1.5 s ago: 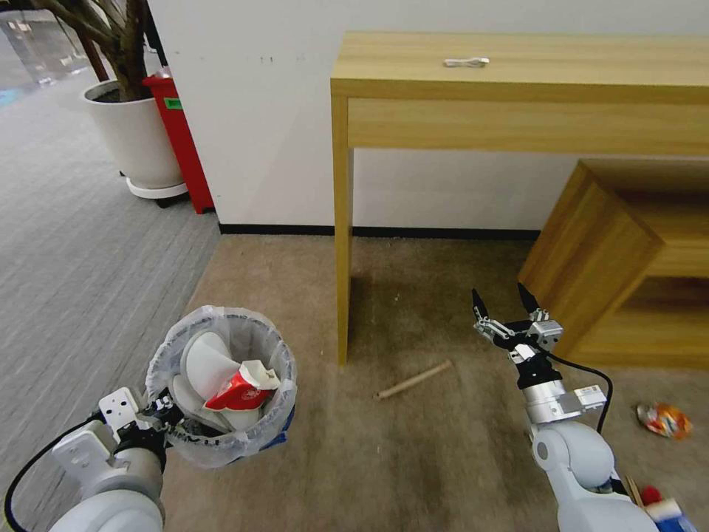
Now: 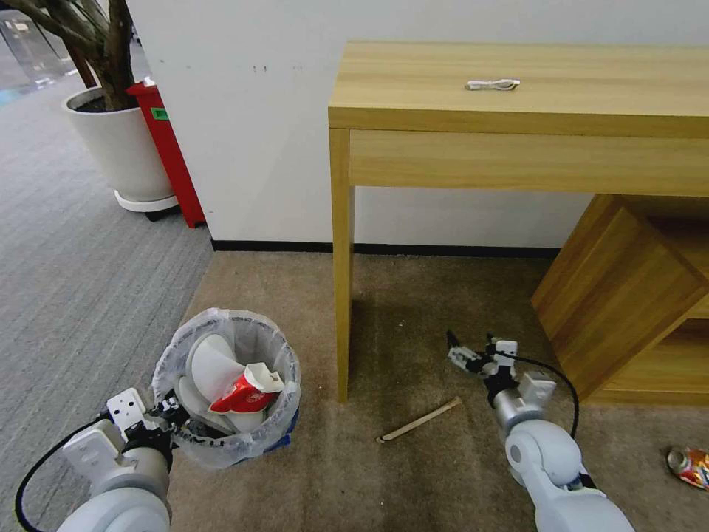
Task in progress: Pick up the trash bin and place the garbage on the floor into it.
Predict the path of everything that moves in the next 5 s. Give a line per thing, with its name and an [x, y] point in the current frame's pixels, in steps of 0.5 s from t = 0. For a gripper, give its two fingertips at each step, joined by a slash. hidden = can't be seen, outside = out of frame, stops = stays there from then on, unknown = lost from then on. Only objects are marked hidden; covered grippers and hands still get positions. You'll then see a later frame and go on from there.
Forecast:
robot's right gripper: [489, 337]/[449, 333] [466, 394]/[427, 387] [459, 412]/[422, 401] [461, 418]/[431, 406] [454, 414]/[442, 410] [455, 409]/[450, 407] [452, 405]/[451, 405] [461, 410]/[439, 403] [456, 412]/[438, 406] [452, 408]/[445, 405] [438, 377]/[438, 377]

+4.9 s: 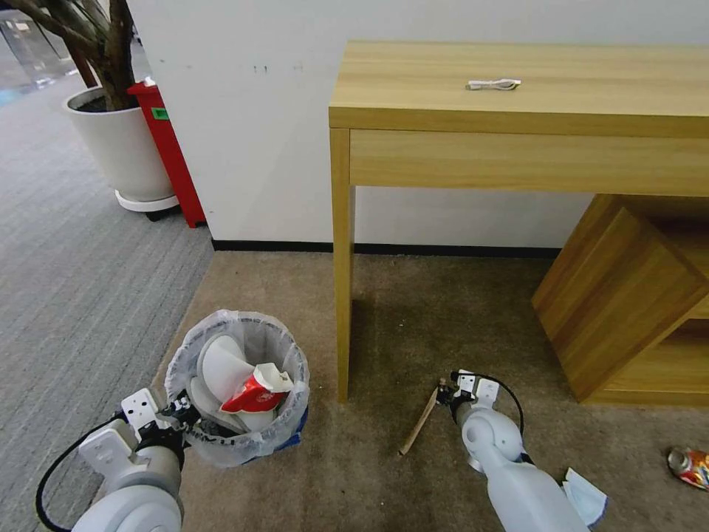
trash bin with plastic liner: [237, 388] [237, 388] [237, 388] [237, 387] [237, 386] [250, 391] [271, 401] [294, 413] [311, 422] [301, 420] [274, 416]
brown paper-wrapped straw: [423, 417] [424, 419] [424, 421] [427, 423] [431, 423] [417, 394] [391, 345] [367, 327] [343, 362] [314, 392] [284, 391]
robot's left gripper: [185, 394]/[186, 394] [187, 393]/[188, 393] [185, 393]/[186, 393] [183, 393]/[184, 392] [184, 392]/[184, 391] [186, 392]/[186, 392] [212, 399]/[213, 399] [242, 416]/[242, 416] [259, 424]/[260, 424] [250, 420]/[250, 420] [220, 417]/[220, 417]
robot's right gripper: [444, 387]/[440, 385] [441, 379]/[438, 378] [445, 402]/[423, 395] [443, 407]/[421, 400] [434, 406]/[432, 405] [426, 383]/[425, 383] [393, 308]/[393, 308] [366, 302]/[366, 303] [343, 338]/[340, 346] [364, 318]/[348, 355] [471, 270]/[428, 295]

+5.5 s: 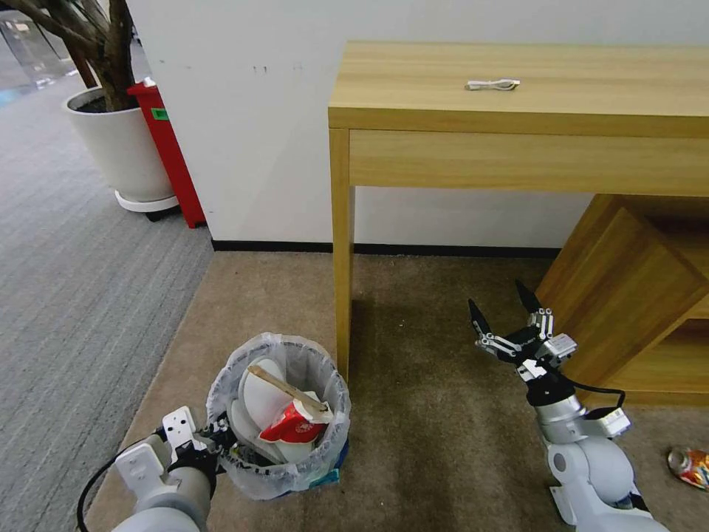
trash bin with plastic liner: [279, 416] [279, 417] [301, 428] [310, 430] [320, 430] [321, 432] [321, 434] [296, 418] [271, 401] [228, 381] [223, 386]
brown paper-wrapped straw: [288, 390] [287, 391] [309, 400] [317, 402] [327, 403] [330, 407] [330, 409] [305, 396] [279, 382] [237, 364] [232, 368]
light blue face mask: [580, 498] [580, 498] [580, 498] hidden [533, 460] [474, 427] [417, 403] [388, 400] [359, 396] stops
chopsticks in red wrapper: hidden hidden hidden hidden [641, 526] hidden [512, 434] [481, 418] [450, 402] stops
blue and white paper cup: hidden hidden hidden hidden [656, 525] [592, 472] [514, 412] [482, 397] [450, 381] stops
robot's left gripper: [225, 416]/[226, 416] [224, 418]/[225, 417] [243, 425]/[243, 425] [255, 428]/[256, 428] [265, 427]/[266, 427] [266, 428]/[267, 428] [266, 431]/[267, 431] [260, 430]/[260, 430] [224, 406]/[224, 406] [173, 388]/[173, 388] [169, 394]/[169, 394]
robot's right gripper: [517, 284]/[471, 304] [504, 285]/[459, 306] [506, 284]/[461, 305] [501, 282]/[457, 301] [499, 282]/[456, 300] [501, 278]/[458, 296] [506, 277]/[462, 295] [506, 277]/[461, 295] [535, 277]/[488, 289] [556, 283]/[508, 291] [518, 300]/[474, 309]

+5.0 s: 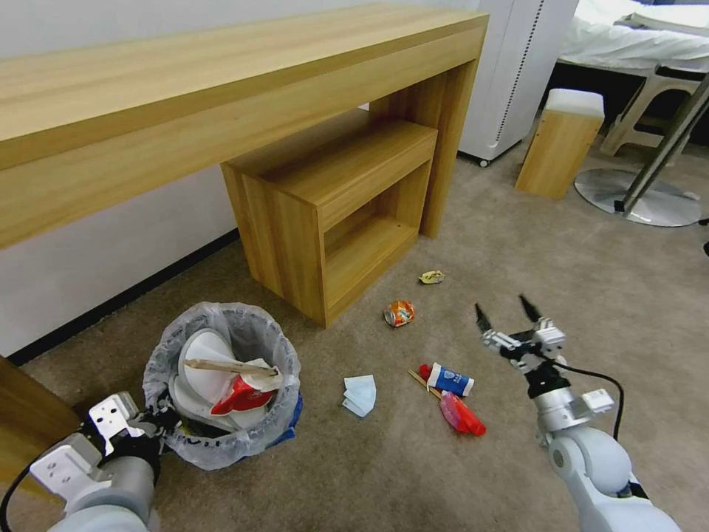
trash bin with plastic liner: [223, 386] [227, 389] [232, 392] [235, 392] [236, 393] [237, 392] [236, 389] [238, 387] [249, 393] [272, 406] [278, 401]
brown paper-wrapped straw: [232, 368] [236, 373] [240, 378] [244, 379] [245, 379] [245, 380] [245, 377] [247, 375] [258, 383] [280, 396] [283, 394]
light blue face mask: [359, 396] [359, 396] [359, 396] [359, 396] [359, 396] [359, 396] [359, 395] [356, 386] [345, 352] [322, 325] [309, 365]
robot's left gripper: [169, 394]/[169, 394] [178, 396]/[179, 396] [178, 400]/[178, 400] [181, 400]/[181, 399] [183, 400]/[184, 400] [181, 401]/[182, 401] [182, 396]/[183, 396] [184, 393]/[184, 393] [192, 399]/[192, 398] [220, 412]/[221, 412] [225, 407]/[226, 406]
robot's right gripper: [518, 300]/[474, 309] [455, 339]/[423, 352] [384, 370]/[361, 389] [375, 388]/[356, 402] [370, 396]/[365, 400] [363, 395]/[351, 406] [362, 399]/[353, 407] [366, 403]/[366, 403] [354, 344]/[354, 344] [344, 324]/[344, 324] [323, 347]/[320, 357]

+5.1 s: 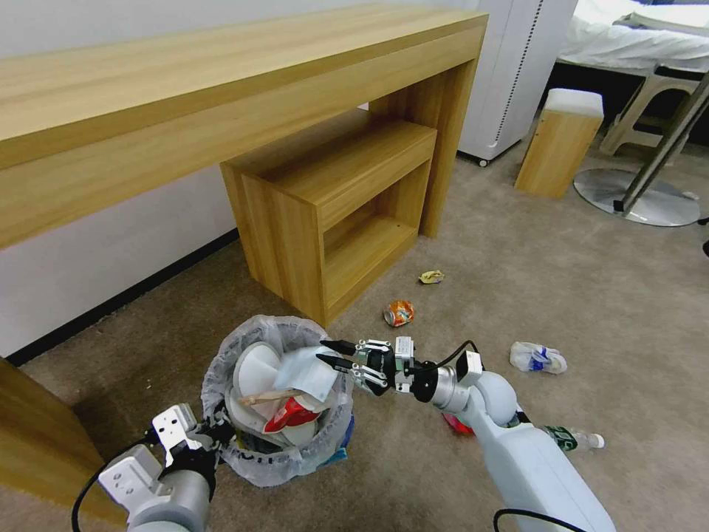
trash bin with plastic liner: [278, 400] [257, 397] [258, 397] [259, 397] [260, 397] [256, 396] stops
brown paper-wrapped straw: [282, 393] [264, 392] [266, 396] [268, 400] [270, 403] [267, 406] [265, 408] [267, 409] [270, 413] [272, 420] [272, 419]
light blue face mask: [309, 371] [288, 371] [290, 374] [292, 376] [294, 378] [290, 378] stops
chopsticks in red wrapper: [450, 402] [450, 402] [449, 402] [449, 402] [449, 402] [438, 399] [435, 410] [440, 437] stops
blue and white paper cup: hidden [450, 381] [449, 381] [449, 381] [449, 380] [438, 377] [434, 388] [439, 413] stops
robot's left gripper: [224, 405]/[224, 405] [204, 403]/[205, 403] [207, 404]/[208, 404] [204, 399]/[204, 399] [207, 402]/[208, 402] [202, 400]/[202, 400] [199, 402]/[200, 402] [198, 401]/[199, 401] [199, 400]/[199, 399] [196, 414]/[197, 414] [199, 406]/[200, 406]
robot's right gripper: [325, 344]/[322, 359] [440, 251]/[405, 268] [591, 263]/[533, 268] [609, 267]/[548, 272] [607, 270]/[546, 274] [603, 267]/[543, 272] [602, 270]/[541, 275] [582, 275]/[525, 281] [527, 314]/[480, 328] [469, 380]/[438, 403] [474, 434]/[444, 455]

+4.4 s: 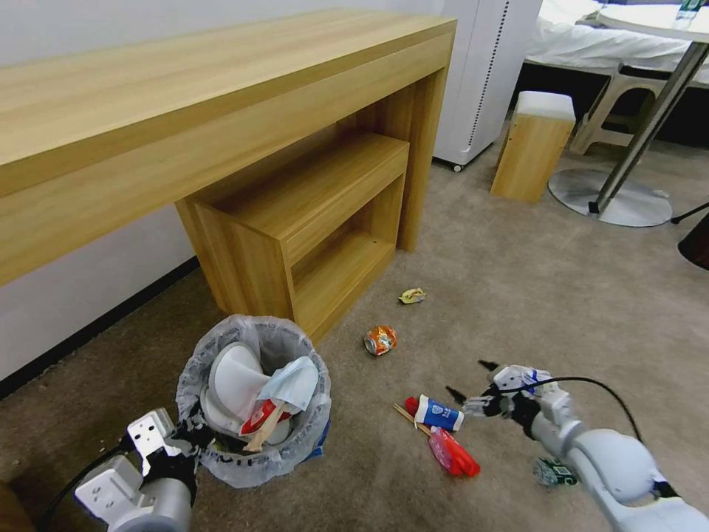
trash bin with plastic liner: [254, 400] [253, 398] [253, 396] [253, 393] [254, 393] [254, 394] [254, 395] [253, 395] [251, 395] [257, 397] [277, 404]
brown paper-wrapped straw: [273, 420] [272, 419] [272, 418] [271, 417] [273, 416] [273, 416] [273, 416] [273, 416] [271, 417] [276, 419] [296, 426]
light blue face mask: [289, 383] [288, 382] [288, 380] [287, 378] [288, 378] [288, 379] [288, 378] [287, 378] [285, 379] [291, 381] [311, 389]
chopsticks in red wrapper: [440, 439] [441, 438] [441, 437] [442, 437] [434, 438] [437, 438] [438, 438] [435, 436] [412, 430] [376, 411] [345, 384]
blue and white paper cup: [439, 415] [439, 415] [439, 415] [440, 415] [439, 415] [439, 415] [439, 415] [440, 413] [443, 404] [444, 391] [444, 388]
robot's left gripper: [199, 407]/[200, 407] [197, 410]/[198, 410] [198, 399]/[199, 398] [199, 400]/[200, 399] [200, 400]/[200, 399] [200, 401]/[201, 400] [200, 400]/[201, 399] [199, 400]/[199, 400] [198, 401]/[198, 400] [198, 400]/[198, 400] [231, 411]/[231, 411]
robot's right gripper: [480, 365]/[447, 390] [473, 424]/[442, 447] [475, 449]/[457, 459] [472, 443]/[468, 445] [453, 442]/[449, 444] [455, 434]/[436, 449] [460, 434]/[437, 451] [451, 440]/[446, 444] [409, 432]/[409, 433] [401, 443]/[401, 443] [354, 371]/[354, 372]

